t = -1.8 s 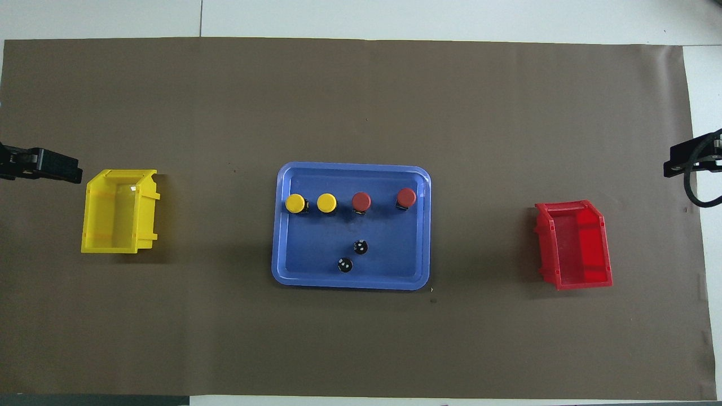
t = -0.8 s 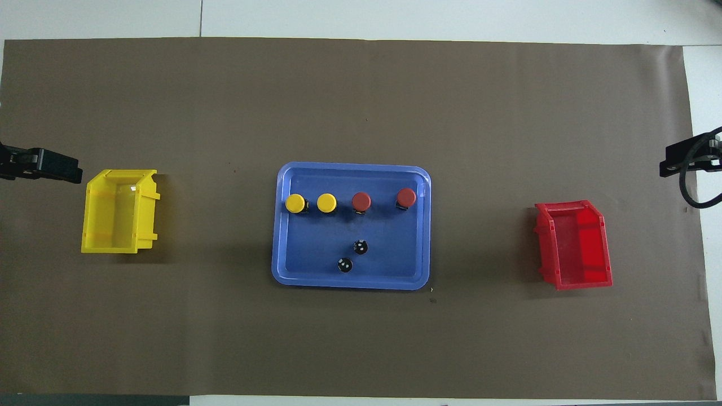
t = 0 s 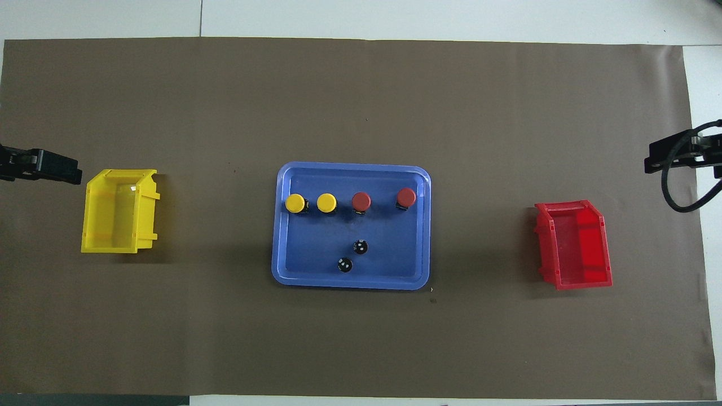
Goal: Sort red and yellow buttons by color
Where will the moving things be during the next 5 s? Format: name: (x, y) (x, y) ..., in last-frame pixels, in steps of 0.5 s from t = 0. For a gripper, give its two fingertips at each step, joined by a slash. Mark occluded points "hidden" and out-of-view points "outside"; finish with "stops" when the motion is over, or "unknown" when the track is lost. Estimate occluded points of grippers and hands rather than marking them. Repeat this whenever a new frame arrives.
red button: (406, 198) (406, 198) (406, 198) (406, 198) (406, 198) hidden hidden hidden (510, 203) (587, 231) (585, 251)
robot's left gripper: (73, 176)/(11, 173) (73, 176)/(11, 174) (73, 176)/(11, 174) (73, 176)/(10, 174) (74, 182)/(12, 180) (77, 187)/(16, 185) (82, 192)/(21, 189) (85, 195)/(26, 194) (109, 186)/(49, 186) (240, 190)/(190, 193) (301, 190)/(261, 194)
robot's right gripper: (716, 169)/(651, 165) (548, 137)/(490, 132) (453, 164)/(408, 162) (434, 186)/(394, 184) (428, 191)/(394, 190) (420, 196)/(390, 196) (414, 195)/(394, 195) (422, 186)/(403, 185) (512, 189)/(490, 191) (613, 231)/(592, 236) (602, 245)/(583, 249)

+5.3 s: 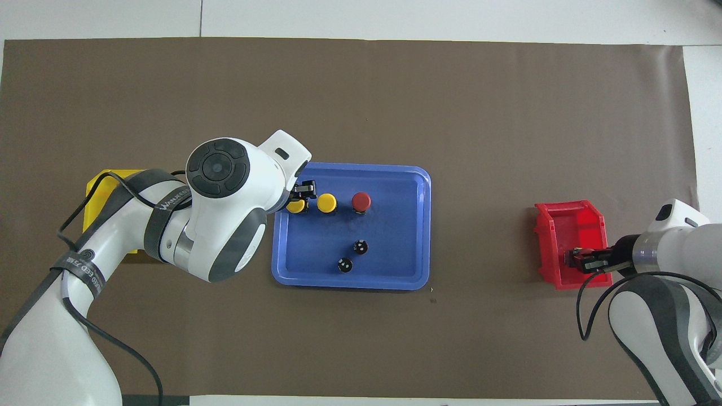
yellow button: (296, 204) (296, 204) hidden (296, 204) (296, 204) (295, 204) (289, 204) (208, 189) (116, 194) (106, 215) (113, 227)
robot's left gripper: (303, 193)/(269, 197) (308, 200)/(278, 203) (313, 201)/(285, 205) (309, 199)/(281, 203) (304, 195)/(279, 199) (301, 196)/(283, 199) (295, 194)/(276, 197) (172, 171)/(149, 173) (99, 180)/(77, 182) (105, 206)/(85, 208) (118, 219)/(99, 222)
robot's right gripper: (594, 253)/(576, 258) (589, 256)/(572, 260) (591, 257)/(568, 263) (620, 226)/(584, 235) (588, 206)/(540, 212) (574, 203)/(518, 202) (568, 204)/(512, 202) (564, 196)/(509, 192) (457, 187)/(407, 180) (436, 184)/(390, 175) (399, 196)/(357, 191)

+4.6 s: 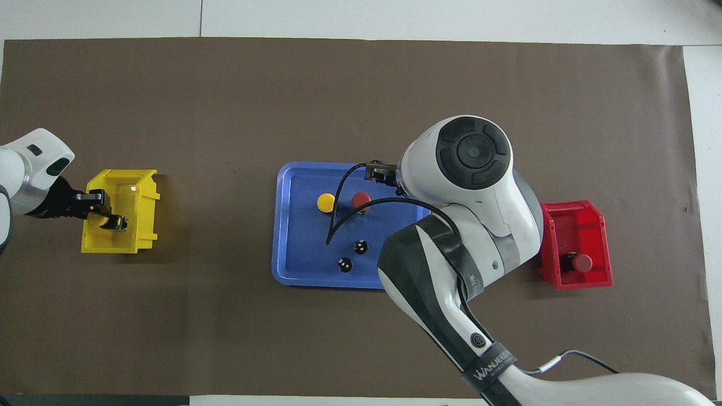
red button: (361, 203) hidden hidden hidden hidden hidden hidden (575, 204) (580, 210) (581, 219) (575, 227)
yellow button: (327, 203) (327, 203) (327, 203) (327, 203) (327, 203) (327, 203) (327, 203) hidden hidden hidden (255, 169)
robot's left gripper: (105, 210)/(85, 213) (119, 220)/(100, 222) (121, 217)/(96, 220) (103, 198)/(55, 203) (121, 192)/(70, 193) (147, 191)/(96, 193) (207, 178)/(158, 185) (317, 185)/(273, 191) (350, 201)/(313, 206) (334, 195)/(317, 198) (275, 162)/(256, 167)
robot's right gripper: (427, 186)/(381, 177) (396, 197)/(354, 194) (392, 191)/(352, 187) (384, 194)/(346, 192) (378, 196)/(347, 195) (373, 199)/(353, 198) (395, 177)/(375, 177) (533, 177)/(510, 181) (608, 201)/(588, 205) (596, 210)/(577, 215) (588, 218)/(569, 223)

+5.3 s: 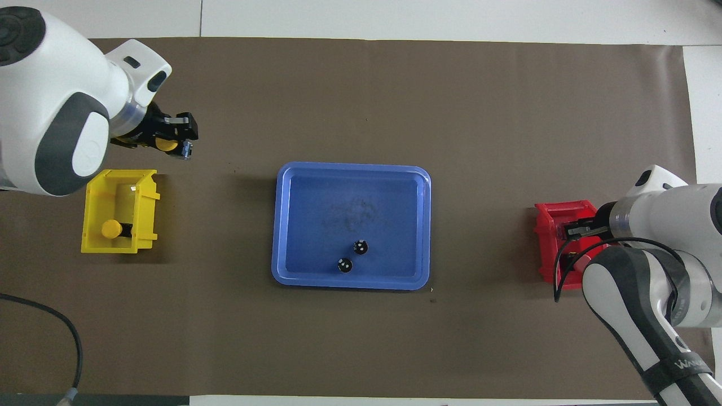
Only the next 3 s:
yellow button: (171, 144) (152, 160) (133, 175) (114, 191) stops
robot's left gripper: (181, 141)/(161, 144) (116, 159)/(97, 161) (115, 174)/(96, 176) (120, 188)/(102, 189) (127, 189)/(109, 190) (116, 178)/(82, 181) (93, 173)/(41, 177)
robot's right gripper: (585, 222)/(566, 226) (578, 225)/(561, 229) (585, 224)/(561, 230) (607, 204)/(575, 212) (651, 181)/(596, 188) (715, 166)/(649, 168) outside/(667, 173)

